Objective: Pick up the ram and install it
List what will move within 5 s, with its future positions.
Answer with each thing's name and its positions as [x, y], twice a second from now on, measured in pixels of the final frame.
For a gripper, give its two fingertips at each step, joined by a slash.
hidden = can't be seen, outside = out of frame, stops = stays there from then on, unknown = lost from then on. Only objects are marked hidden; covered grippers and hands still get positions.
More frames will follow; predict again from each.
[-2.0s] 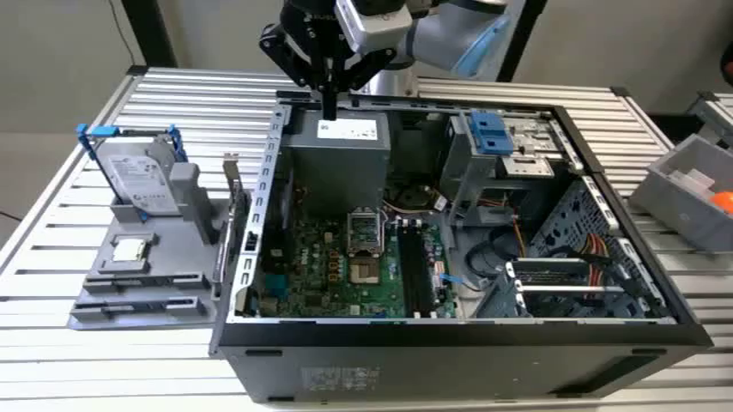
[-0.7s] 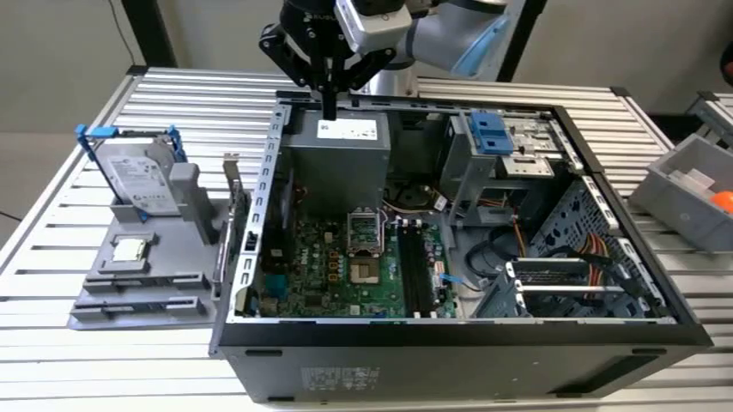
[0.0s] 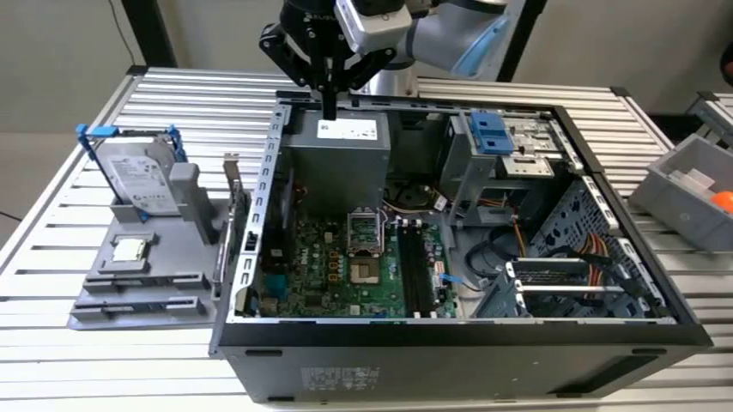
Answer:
gripper: [331, 115]/[331, 115] [331, 115]/[331, 115] [330, 115]/[330, 115] [327, 115]/[327, 115] [325, 115]/[325, 115] [322, 115]/[322, 115] [320, 115]/[320, 115] [316, 115]/[316, 115] [312, 115]/[312, 115] [307, 115]/[307, 115] [303, 115]/[303, 115]

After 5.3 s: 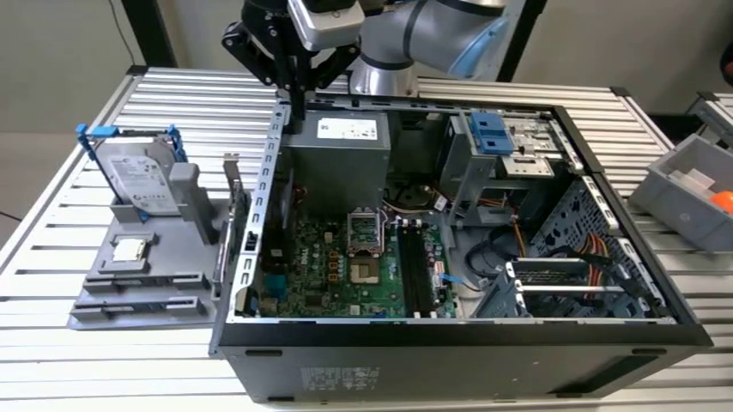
gripper: [301, 115]/[301, 115] [297, 114]/[297, 114] [295, 114]/[295, 114] [292, 114]/[292, 114] [290, 114]/[290, 114] [287, 114]/[287, 114] [286, 114]/[286, 114] [284, 114]/[284, 114] [281, 114]/[281, 114] stops

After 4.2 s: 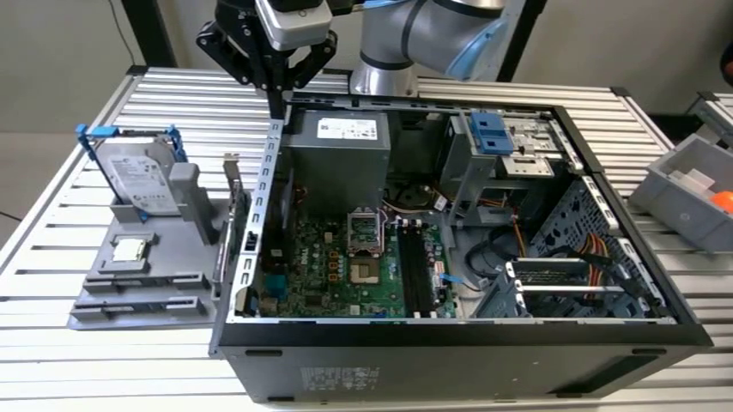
gripper: [280, 114]/[280, 114] [278, 114]/[278, 114] [275, 114]/[275, 114] [271, 114]/[271, 114] [268, 114]/[268, 114] [264, 114]/[264, 114] [260, 114]/[260, 114] [256, 113]/[256, 113] [252, 113]/[252, 113] [248, 113]/[248, 113] [244, 113]/[244, 113]

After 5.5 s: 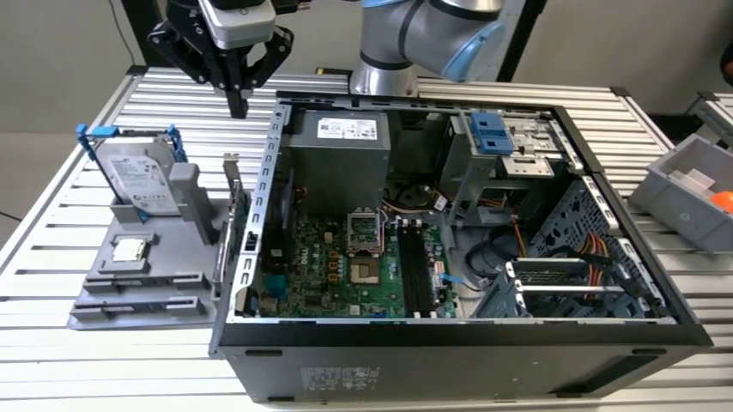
gripper: [241, 113]/[241, 113] [239, 113]/[239, 113] [237, 113]/[237, 113] [235, 113]/[235, 113] [234, 113]/[234, 113] [232, 113]/[232, 113] [230, 113]/[230, 113] stops

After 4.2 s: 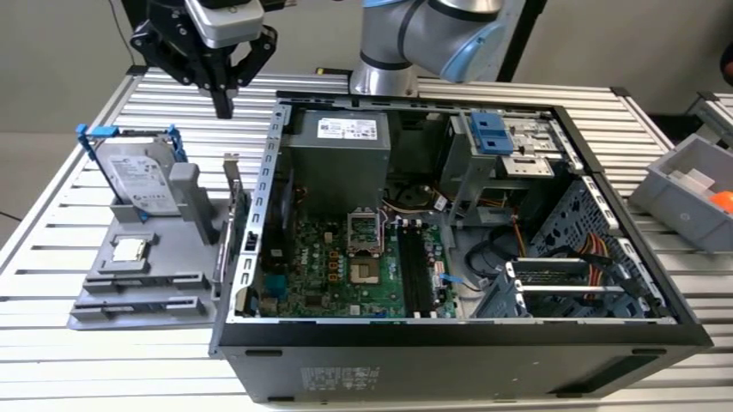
gripper: [227, 113]/[227, 113] [225, 113]/[225, 113] [224, 113]/[224, 113] [222, 113]/[222, 113] [218, 113]/[218, 113] [215, 113]/[215, 113] [213, 113]/[213, 113] [211, 113]/[211, 113] [208, 113]/[208, 113] stops

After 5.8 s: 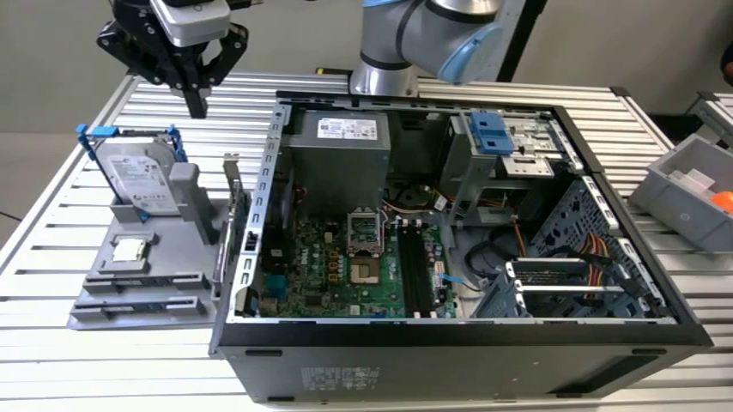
gripper: [201, 113]/[201, 113] [199, 113]/[199, 113] [197, 113]/[197, 113] [195, 113]/[195, 113] [193, 113]/[193, 113] [191, 113]/[191, 113] [190, 113]/[190, 113] [188, 113]/[188, 113] [186, 113]/[186, 113] [181, 112]/[181, 112] [175, 112]/[175, 112]

